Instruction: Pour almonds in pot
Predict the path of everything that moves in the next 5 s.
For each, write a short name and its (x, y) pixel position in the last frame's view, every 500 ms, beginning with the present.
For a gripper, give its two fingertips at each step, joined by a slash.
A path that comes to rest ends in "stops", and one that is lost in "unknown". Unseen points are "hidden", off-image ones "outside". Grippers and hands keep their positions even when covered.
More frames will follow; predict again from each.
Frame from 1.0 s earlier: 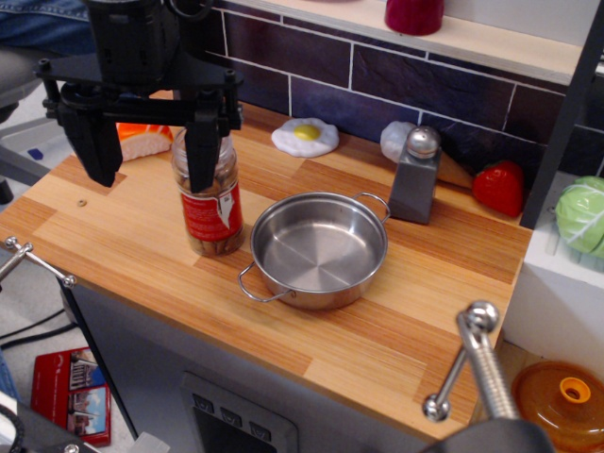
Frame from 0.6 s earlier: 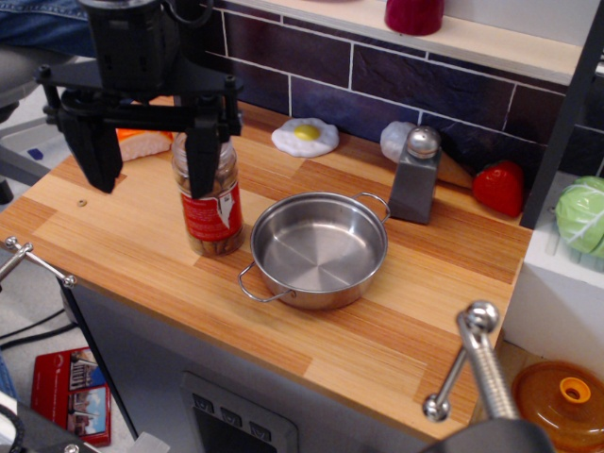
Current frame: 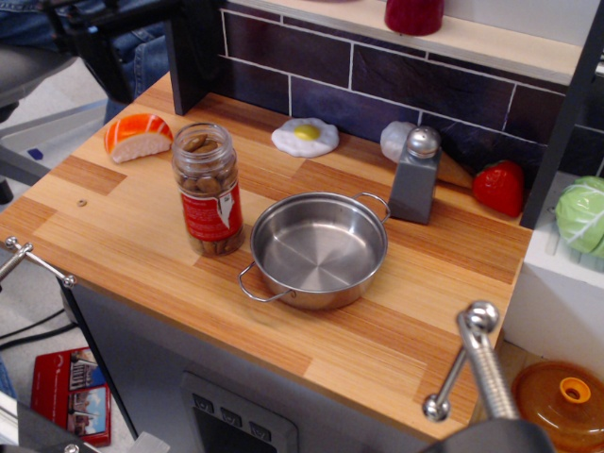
almond jar with red label: (209, 192) (209, 192) (209, 192) (209, 192) (210, 193) (230, 194) (250, 195) (270, 196) (267, 191) (290, 144) (327, 133)
steel pot with two handles: (318, 250) (318, 250) (318, 250) (318, 250) (318, 250) (329, 253) (341, 256) (361, 261) stops
brown almond: (195, 143) (195, 143) (195, 143) (195, 144) (196, 145) (217, 147) (238, 149) (259, 150) (258, 144) (295, 110) (352, 121)
black robot gripper: (124, 101)/(211, 81) (93, 90)/(167, 59) (95, 119)/(160, 90) (117, 159)/(177, 127) (162, 192)/(215, 153) (191, 207)/(238, 167) (220, 222)/(261, 181) (246, 233)/(285, 191) (241, 226)/(281, 187) (261, 177)/(302, 144) (291, 158)/(328, 125)

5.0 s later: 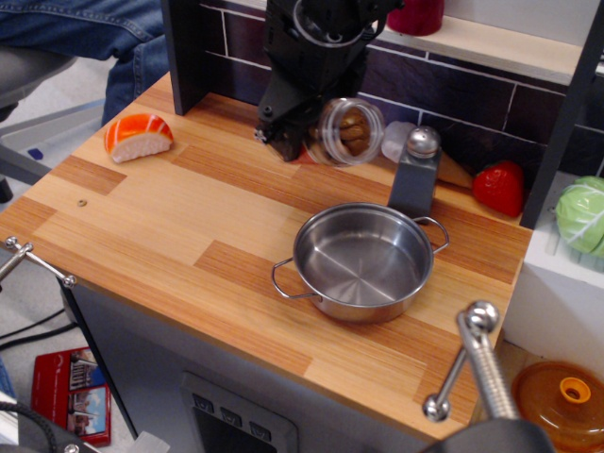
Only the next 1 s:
almond jar with red label: (327, 133) (326, 159) (327, 162)
brown almond: (352, 121) (364, 190) (406, 277)
black robot gripper: (291, 158)/(328, 125) (294, 175)/(334, 141) (300, 173)/(341, 140)

